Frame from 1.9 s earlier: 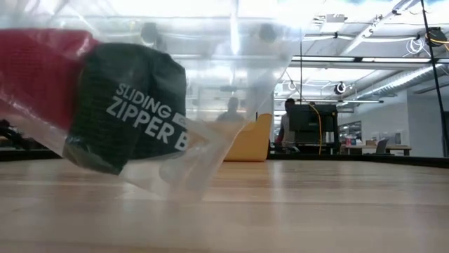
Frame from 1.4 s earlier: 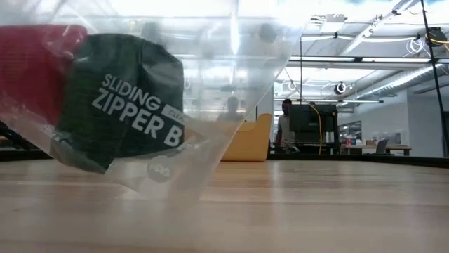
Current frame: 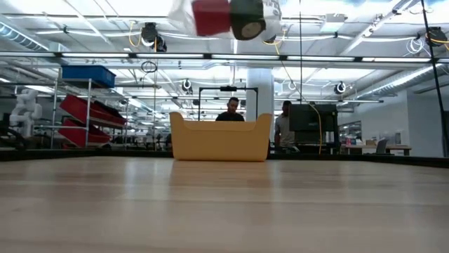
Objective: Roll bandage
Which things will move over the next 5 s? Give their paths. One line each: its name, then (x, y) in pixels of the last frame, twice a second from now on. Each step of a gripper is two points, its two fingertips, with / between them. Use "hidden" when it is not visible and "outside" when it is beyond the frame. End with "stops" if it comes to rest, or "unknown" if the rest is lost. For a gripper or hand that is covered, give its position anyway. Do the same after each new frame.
clear zipper bag: (226, 6) (236, 24) (228, 58) (235, 96) (232, 113) (225, 123) (222, 122) (221, 123) (221, 127) (219, 130) (216, 130)
red bandage roll: (212, 16) (223, 47) (214, 84) (223, 122) hidden hidden hidden hidden hidden hidden hidden
dark green bandage roll: (248, 18) (248, 41) (235, 82) (242, 121) (234, 138) hidden hidden hidden hidden hidden hidden
robot's left gripper: outside outside (202, 26)/(202, 26) (208, 68)/(208, 68) (201, 83)/(201, 83) (196, 97)/(197, 97) (193, 93)/(198, 94) (193, 77)/(198, 76) (208, 97)/(211, 96) (205, 116)/(209, 117) (204, 80)/(207, 79)
robot's right gripper: outside outside (255, 26)/(255, 26) (259, 67)/(259, 67) (254, 85)/(254, 85) (250, 106)/(250, 106) (253, 104)/(255, 104) (259, 80)/(261, 81) (250, 94)/(250, 94) (244, 111)/(244, 111) (247, 87)/(247, 87)

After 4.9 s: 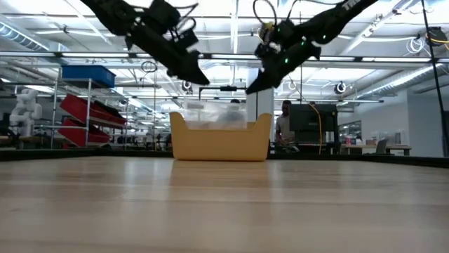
robot's left gripper: (206, 86)/(210, 85) (197, 55)/(197, 53) (185, 40)/(185, 40) (170, 58)/(170, 58) (162, 70)/(162, 70) (151, 80)/(151, 80) (147, 63)/(147, 63) (139, 64)/(139, 64) (131, 65)/(131, 65) (126, 67)/(126, 67) (122, 62)/(122, 62)
robot's right gripper: (246, 94)/(246, 94) (261, 74)/(261, 74) (276, 63)/(276, 63) (315, 66)/(315, 66) (325, 80)/(325, 80) (326, 83)/(326, 83) (329, 77)/(329, 77) (339, 73)/(339, 73) (342, 72)/(342, 72) (343, 71)/(343, 71) (346, 68)/(346, 68)

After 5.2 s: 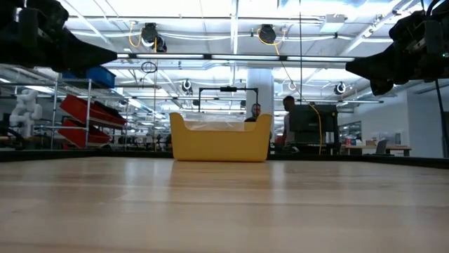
robot's left gripper: (120, 56)/(120, 56) (117, 49)/(117, 49) (122, 64)/(122, 64) (122, 68)/(122, 68) (123, 74)/(123, 74) (123, 71)/(123, 71) (123, 71)/(123, 71) (122, 71)/(122, 71) (114, 60)/(114, 60) (115, 63)/(115, 63) (115, 64)/(115, 63)
robot's right gripper: (346, 68)/(346, 68) (346, 68)/(346, 68) (347, 68)/(347, 68) (346, 71)/(346, 71) (347, 72)/(347, 72) (353, 63)/(353, 63) stops

